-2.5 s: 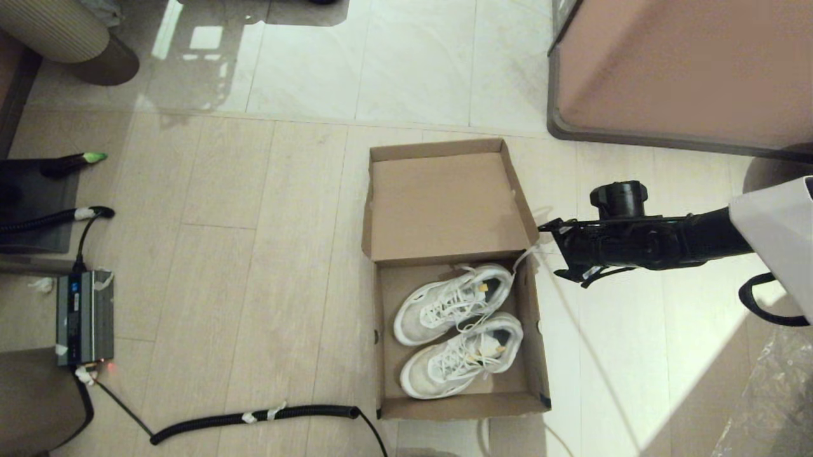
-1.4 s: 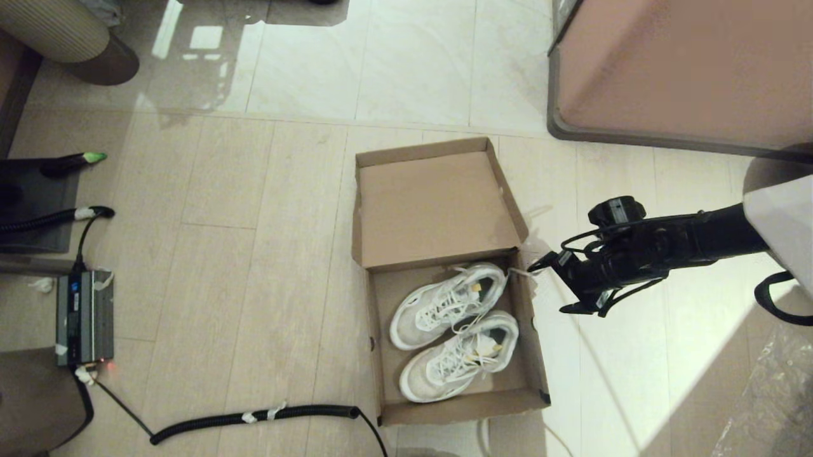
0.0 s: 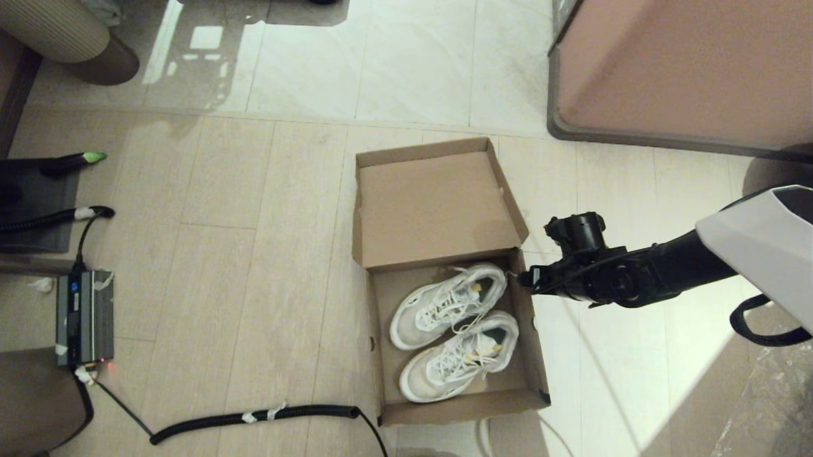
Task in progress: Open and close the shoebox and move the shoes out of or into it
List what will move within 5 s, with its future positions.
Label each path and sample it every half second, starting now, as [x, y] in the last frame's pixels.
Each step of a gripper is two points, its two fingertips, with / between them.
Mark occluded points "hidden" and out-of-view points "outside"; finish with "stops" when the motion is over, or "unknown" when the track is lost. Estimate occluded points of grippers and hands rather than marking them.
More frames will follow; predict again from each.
robot's left gripper: outside outside outside outside [151, 289]/[153, 289] [232, 232]/[234, 232] [284, 192]/[286, 191] [305, 187]/[306, 186] [328, 170]/[329, 169] [340, 191]/[341, 190] [343, 183]/[344, 182]
robot's right gripper: [522, 276]/[571, 280] [519, 277]/[567, 281] [526, 286]/[576, 288] [536, 261]/[587, 275] [582, 246]/[610, 260] [642, 241]/[644, 242] [643, 222]/[644, 225] [629, 230]/[630, 232] [598, 224]/[599, 225] [558, 220]/[558, 221] [521, 231]/[521, 232]

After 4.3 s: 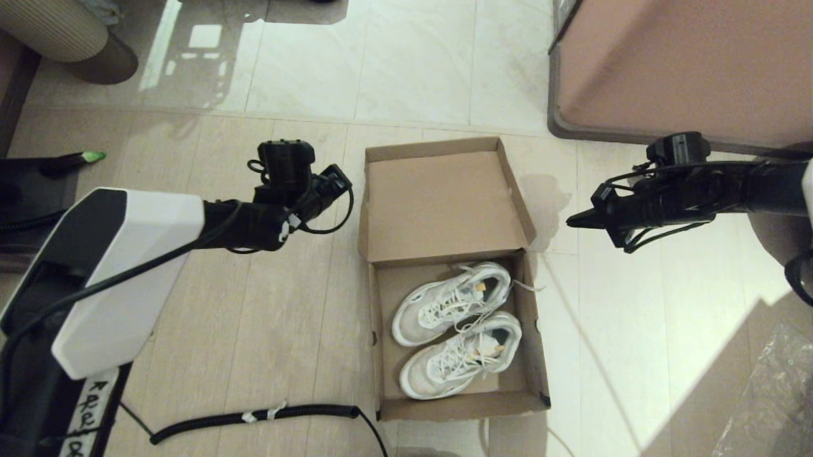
brown cardboard shoebox: [451, 278] [451, 278] [450, 281] [448, 291] [448, 298] [448, 298] [449, 298] [452, 297] [459, 292] [460, 285] [465, 261]
white sneaker: [450, 303] [450, 303] [449, 306] [446, 314] [445, 320] [445, 320] [445, 320] [448, 320] [452, 317] stops
white sneaker: [460, 358] [460, 358] [458, 360] [452, 369] [447, 377] [447, 377] [447, 377] [449, 377] [455, 373] [455, 373] [461, 367]
robot's left gripper: [339, 186]/[340, 185] [346, 186]/[347, 185] [340, 180]/[341, 179] [336, 181]/[337, 180] [340, 201]/[341, 200] [360, 220]/[361, 219] [368, 231]/[370, 230] [379, 233]/[380, 232] [380, 234]/[381, 233] [379, 232]/[380, 231] [378, 224]/[379, 223]
robot's right gripper: [572, 218]/[573, 219] [538, 224]/[539, 225] [512, 239]/[512, 241] [518, 274]/[519, 275] [530, 263]/[531, 264] [526, 245]/[526, 246] [520, 235]/[521, 236] [514, 238]/[514, 239] [517, 224]/[517, 225] [526, 213]/[526, 214] [525, 194]/[525, 196]

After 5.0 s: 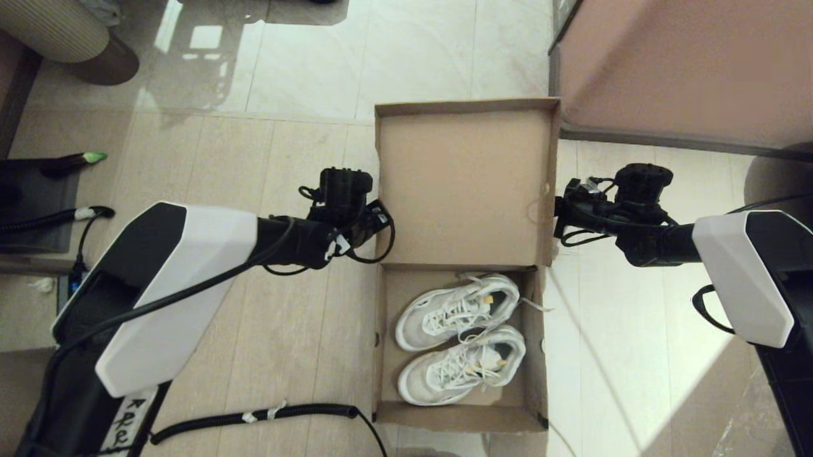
brown cardboard shoebox: [465, 261] [473, 255] [476, 255] [478, 267] [480, 286] [483, 305] [477, 320] [471, 336] [465, 352] stops
robot's left gripper: [378, 224]/[379, 223] [378, 205]/[379, 205] [369, 172]/[370, 172] [330, 102]/[332, 100] [303, 78]/[304, 76] [338, 115]/[339, 114] [390, 151]/[391, 150] [446, 192]/[448, 191] [333, 226]/[335, 226] [165, 406]/[167, 407] outside
robot's right gripper: [525, 194]/[525, 196] [532, 179]/[531, 180] [548, 160]/[547, 162] [552, 151]/[551, 153] [561, 157]/[560, 159] [586, 195]/[586, 197] [627, 257]/[627, 260] [691, 267]/[689, 270] [714, 345]/[715, 345] outside outside

